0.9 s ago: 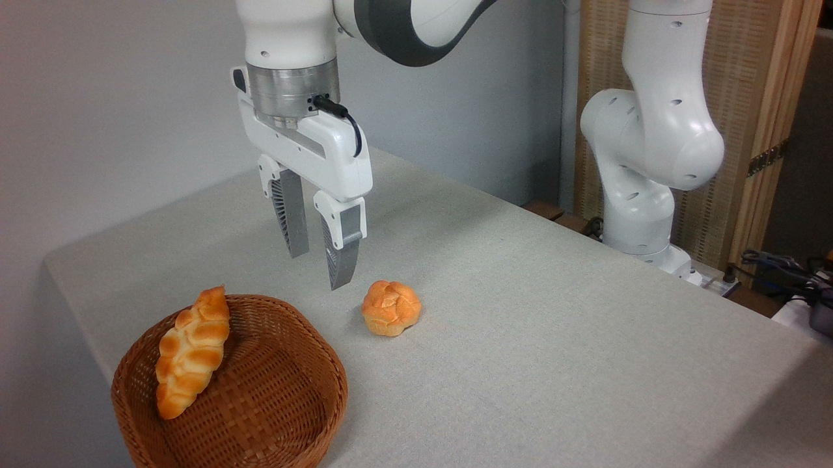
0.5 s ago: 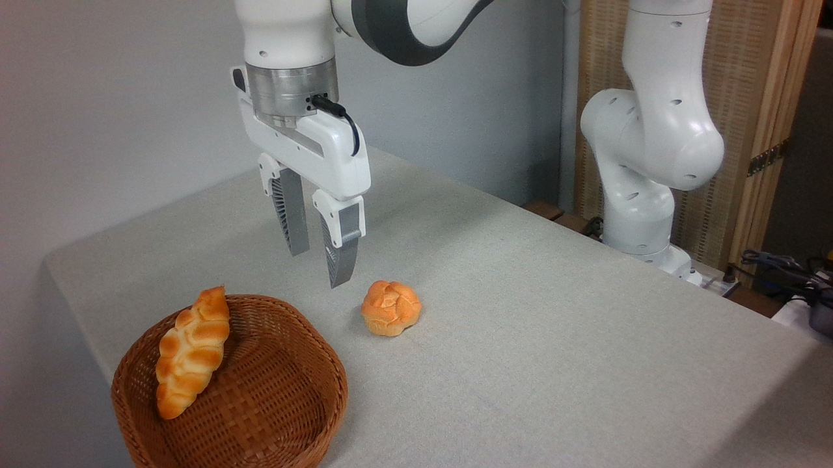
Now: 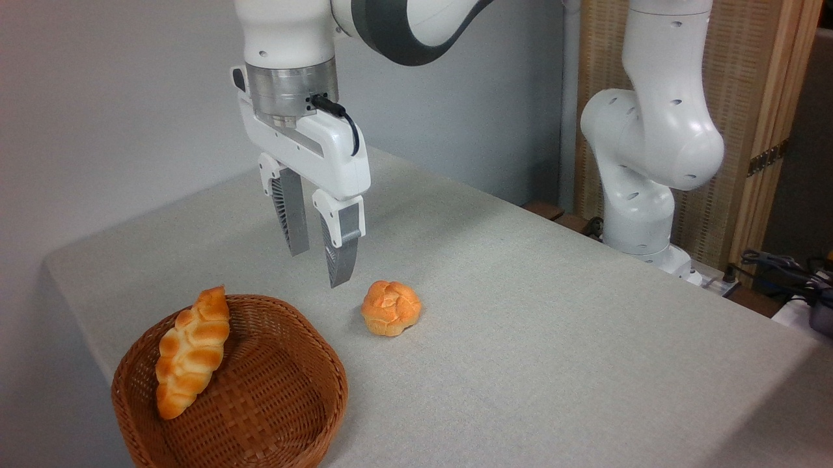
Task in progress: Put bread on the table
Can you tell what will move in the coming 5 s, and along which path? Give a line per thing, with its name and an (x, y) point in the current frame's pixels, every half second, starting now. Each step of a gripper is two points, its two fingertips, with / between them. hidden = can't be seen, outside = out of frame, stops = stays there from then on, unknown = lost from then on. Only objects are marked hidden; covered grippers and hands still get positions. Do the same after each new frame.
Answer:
robot gripper: (298, 254)/(338, 285) (294, 247)/(333, 279) (294, 246)/(333, 278) (296, 246)/(334, 277) (298, 248)/(337, 280) (282, 259)/(327, 292) (217, 282)/(271, 316) (183, 308)/(236, 343) (183, 317)/(233, 351) (182, 325)/(230, 359) (190, 326)/(230, 353)

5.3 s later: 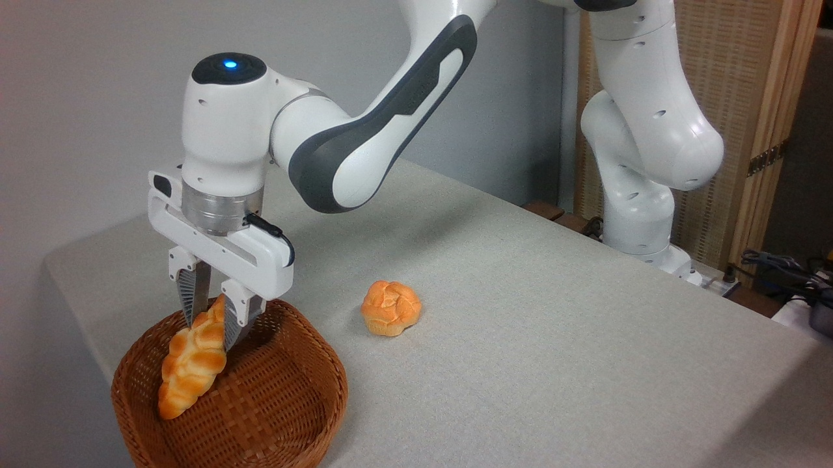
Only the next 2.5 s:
long braided bread: (198, 354) (217, 329) (277, 280) (340, 252) (357, 261) (373, 269)
robot gripper: (195, 326)/(229, 350) (218, 297)/(246, 316) (279, 255)/(300, 267) (333, 234)/(354, 246) (313, 242)/(340, 262) (293, 250)/(327, 278)

